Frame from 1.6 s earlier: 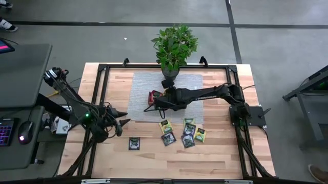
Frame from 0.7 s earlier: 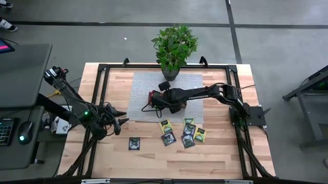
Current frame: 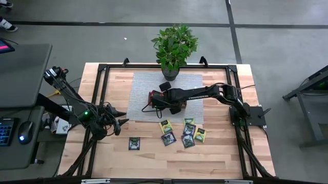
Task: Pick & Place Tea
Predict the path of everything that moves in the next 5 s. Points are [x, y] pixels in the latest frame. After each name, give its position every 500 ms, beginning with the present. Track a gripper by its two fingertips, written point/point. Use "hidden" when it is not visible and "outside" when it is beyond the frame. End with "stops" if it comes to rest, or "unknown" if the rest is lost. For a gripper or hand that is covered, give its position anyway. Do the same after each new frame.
robot's left gripper: [127, 114]/[129, 119] [127, 115]/[129, 120] [130, 117]/[132, 123] [141, 119]/[140, 125] [152, 123]/[151, 129] [156, 125]/[156, 130] [159, 124]/[159, 130] [157, 124]/[158, 129] stops
robot's right gripper: [170, 96]/[169, 93] [169, 100]/[169, 96] [169, 117]/[171, 115] [172, 131]/[172, 131] [174, 134]/[174, 134] [171, 130]/[171, 130] [171, 127]/[171, 127] [171, 129]/[171, 129] [170, 127]/[170, 127] [169, 130]/[169, 130] [169, 130]/[169, 130]

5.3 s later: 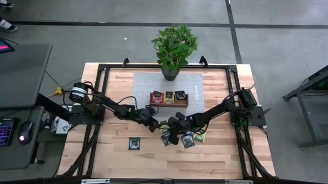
yellow tea packet: [165, 127] [165, 127] [165, 127] [165, 128] [165, 127] [165, 117] [166, 107] [166, 99] [169, 98] stops
robot's left gripper: [158, 124]/[161, 127] [159, 124]/[162, 126] [160, 124]/[161, 124] [161, 124]/[161, 124] [162, 124]/[162, 124] [164, 119]/[164, 119] [165, 112]/[165, 112] [164, 99]/[164, 99] [168, 95]/[168, 95] stops
robot's right gripper: [169, 130]/[169, 130] [168, 130]/[168, 130] [168, 130]/[168, 130] [168, 130]/[168, 130] [173, 122]/[173, 122] [185, 112]/[185, 112] stops

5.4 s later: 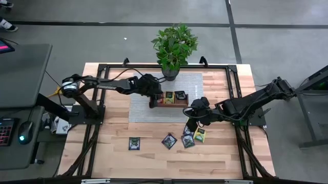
robot's left gripper: [163, 93]/[164, 98] [151, 104]/[151, 106] [136, 116]/[136, 118] [126, 123]/[127, 125] [125, 127]/[125, 129] [125, 129]/[126, 131] [125, 129]/[126, 131] [125, 132]/[126, 134] [124, 134]/[127, 138] [126, 136]/[129, 140] [126, 140]/[129, 143]
robot's right gripper: [185, 113]/[185, 113] [171, 121]/[171, 121] [145, 138]/[145, 138] [137, 138]/[137, 138] [137, 144]/[137, 144] [136, 145]/[136, 145] [138, 149]/[138, 149] [141, 150]/[141, 150] stops

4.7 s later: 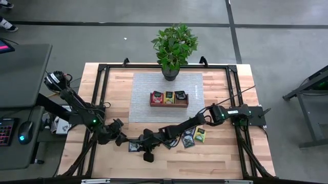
robot's left gripper: [126, 137]/[129, 141] [128, 140]/[131, 143] [130, 139]/[133, 143] [132, 137]/[133, 139] [132, 138]/[133, 138] [131, 138]/[133, 142] [130, 141]/[132, 146] [129, 142]/[131, 147] [128, 144]/[129, 148] [130, 144]/[130, 144] [132, 142]/[132, 142]

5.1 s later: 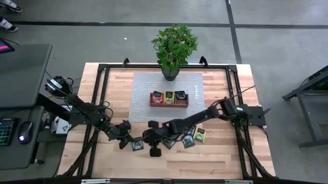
black tea packet: [137, 145] [147, 131] [157, 118] [167, 108] [175, 110] [176, 109] [176, 109] [180, 107] [183, 103] [183, 99] [181, 96]
robot's left gripper: [134, 141]/[134, 141] [145, 135]/[145, 135] [156, 121]/[156, 121] [167, 108]/[167, 108] [172, 109]/[172, 109] [173, 109]/[173, 109] [172, 106]/[172, 106] [164, 102]/[163, 108] [154, 100]/[153, 107] [155, 106]/[154, 112] [155, 105]/[155, 111]
robot's right gripper: [146, 142]/[146, 142] [162, 130]/[162, 130] [180, 121]/[180, 121] [177, 108]/[177, 106] [176, 113]/[178, 106] [177, 111]/[178, 107] [177, 108]/[177, 108] [180, 106]/[180, 106] [186, 102]/[186, 102] [185, 95]/[185, 95] [182, 93]/[182, 93]

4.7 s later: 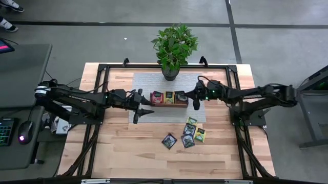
robot's right gripper: [184, 94]/[184, 94] [182, 94]/[182, 94] [181, 91]/[181, 91] [181, 92]/[181, 92] [181, 94]/[181, 93] [180, 92]/[181, 89] [182, 89]/[184, 86] [183, 90]/[184, 87] [183, 90]/[184, 87] [181, 92]/[183, 89] [182, 92]/[183, 90]

